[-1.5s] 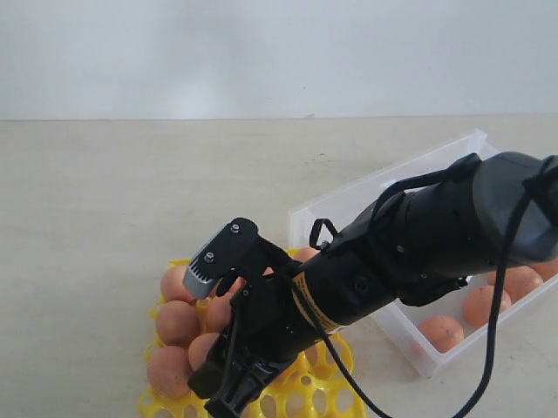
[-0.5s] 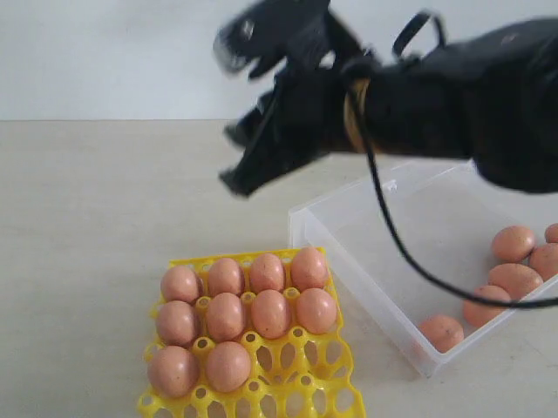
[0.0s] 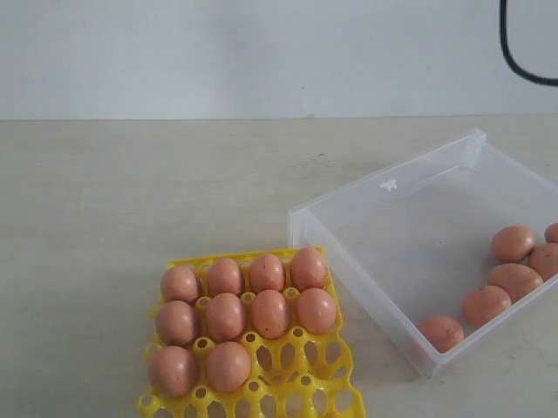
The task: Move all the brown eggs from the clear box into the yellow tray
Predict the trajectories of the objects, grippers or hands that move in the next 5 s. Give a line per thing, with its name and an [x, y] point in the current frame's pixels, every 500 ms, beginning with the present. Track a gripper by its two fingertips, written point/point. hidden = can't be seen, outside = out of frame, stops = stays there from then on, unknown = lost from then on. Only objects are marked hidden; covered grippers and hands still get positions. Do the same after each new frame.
brown egg: [515, 282] [515, 282] [515, 282] [515, 282] [515, 282] [515, 282] [515, 282] [515, 282] [515, 282] [518, 285] [523, 290]
brown egg: [487, 306] [487, 306] [487, 306] [487, 306] [487, 306] [487, 306] [487, 306] [487, 306] [487, 306] [489, 309] [493, 314]
robot's right gripper: outside [497, 138]/[499, 138] [490, 159]/[531, 158] [492, 212]/[535, 215] [480, 217]/[522, 227] [474, 202]/[513, 220] [475, 199]/[514, 217] [486, 205]/[527, 226] [497, 222]/[540, 236] [496, 237]/[538, 246] [494, 256]/[530, 262]

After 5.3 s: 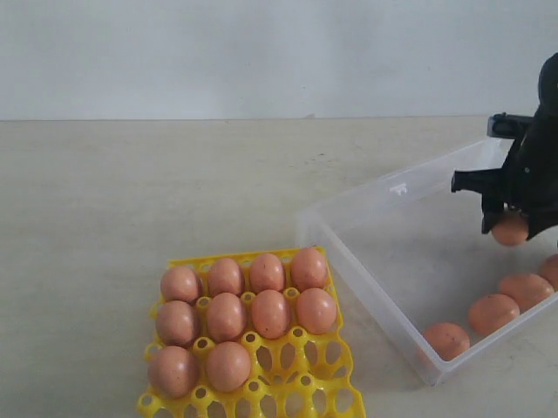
brown egg: [228, 366] [228, 366] [228, 366] [228, 366] [228, 366] [228, 366] [228, 366] [228, 366] [228, 366] [231, 359] [233, 355]
brown egg: [510, 228] [518, 91] [418, 45] [278, 257] [258, 141] [254, 148] [260, 236] [266, 325] [265, 323] [268, 331] [276, 337]
robot's right gripper: [488, 231]/[524, 236] [492, 85]/[528, 91] [385, 22]/[423, 13] [266, 288]/[267, 241] [320, 157]/[334, 117] [93, 82]/[139, 67] [227, 201]/[251, 195] [237, 360]/[258, 333] [236, 337]/[257, 313] [244, 352]/[264, 326] [246, 355]/[268, 326]

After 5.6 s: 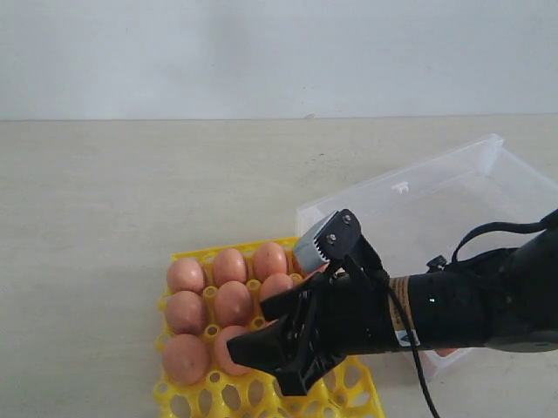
brown egg: hidden hidden [524, 290] [524, 290] [524, 290] [524, 290] [524, 290] [528, 290] [510, 259] [471, 150] [451, 56]
brown egg: hidden [492, 313] [492, 313] [492, 313] [492, 313] [492, 313] [492, 313] [481, 318] stops
robot's right gripper: [233, 352]/[262, 315] [222, 237]/[258, 201] [365, 48]/[367, 47] [499, 101]/[501, 101] [446, 179]/[469, 162] [513, 255]/[535, 221] [518, 282]/[531, 243] [512, 309]/[522, 272] [489, 285]/[501, 258] [428, 174]/[456, 157] outside

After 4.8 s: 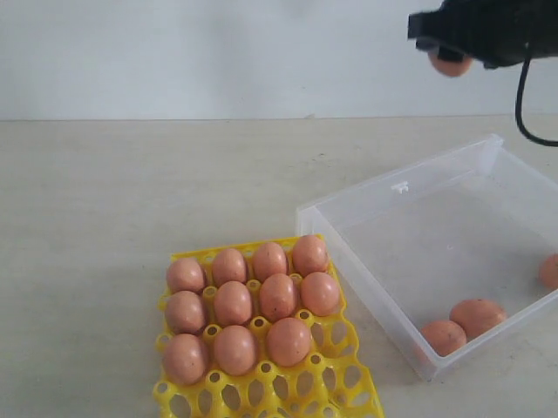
brown egg: [451, 56] hidden hidden hidden hidden [338, 132] [352, 212] [352, 280] [337, 303] [330, 311] [328, 314]
robot's right gripper: [421, 39]/[459, 38] outside outside outside outside outside [328, 245]/[340, 231] [299, 327]/[314, 302] [306, 319]/[324, 294] [303, 311]/[322, 288] [306, 312]/[326, 290]

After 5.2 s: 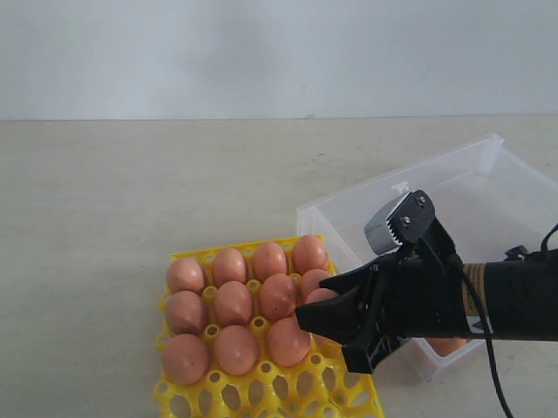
brown egg: [327, 315] [326, 317] [334, 334] stops
brown egg: hidden hidden hidden [478, 319] [478, 319] [478, 319] [478, 319] [478, 319] [478, 319] [476, 318] [454, 294]
robot's right gripper: [301, 314]/[320, 290] [299, 316]/[319, 292] [297, 319]/[320, 290] [276, 286]/[289, 269] outside [462, 41]/[462, 41] [420, 211]/[437, 204] [444, 266]/[467, 241] [484, 320]/[487, 286] [477, 329]/[478, 300] [439, 302]/[447, 280]

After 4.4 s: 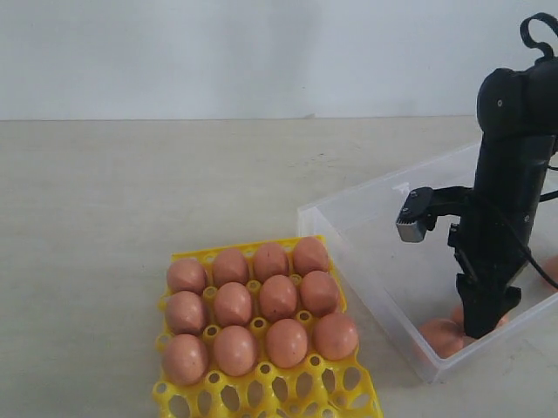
brown egg: [480, 320] [464, 307] [413, 241] hidden hidden hidden hidden hidden hidden [162, 396] [169, 403]
robot's right gripper: [477, 335]/[479, 301] [457, 318]/[461, 295] [402, 228]/[425, 215] [451, 161]/[488, 164] outside outside outside outside [53, 410]/[89, 372] outside/[175, 382] outside/[182, 388]

